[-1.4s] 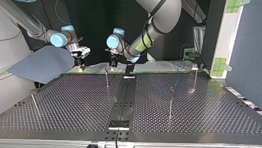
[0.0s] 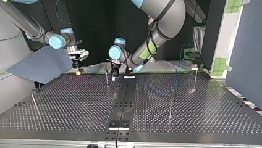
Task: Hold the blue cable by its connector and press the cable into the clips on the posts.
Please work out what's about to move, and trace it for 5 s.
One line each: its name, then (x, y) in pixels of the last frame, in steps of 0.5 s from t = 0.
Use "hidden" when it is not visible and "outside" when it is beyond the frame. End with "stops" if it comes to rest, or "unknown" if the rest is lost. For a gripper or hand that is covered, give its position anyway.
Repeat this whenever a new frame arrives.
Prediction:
robot's left gripper: (114, 80) (116, 81) (118, 80) (117, 75) (114, 72) (111, 63) (110, 63) (110, 63) (110, 63) (109, 62) (111, 63)

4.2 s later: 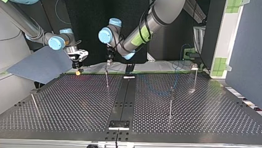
blue cable: (147, 85) (147, 85) (147, 85) (147, 85) (147, 85) (147, 85) (145, 83) (141, 84) stops
robot's left gripper: (110, 63) (109, 62) (114, 61) (119, 56) (123, 53) (133, 52) (145, 46) (149, 44) stops
robot's right gripper: (80, 71) (80, 71) (80, 71) (80, 71) (80, 71) (80, 71) (74, 74) (65, 79) stops

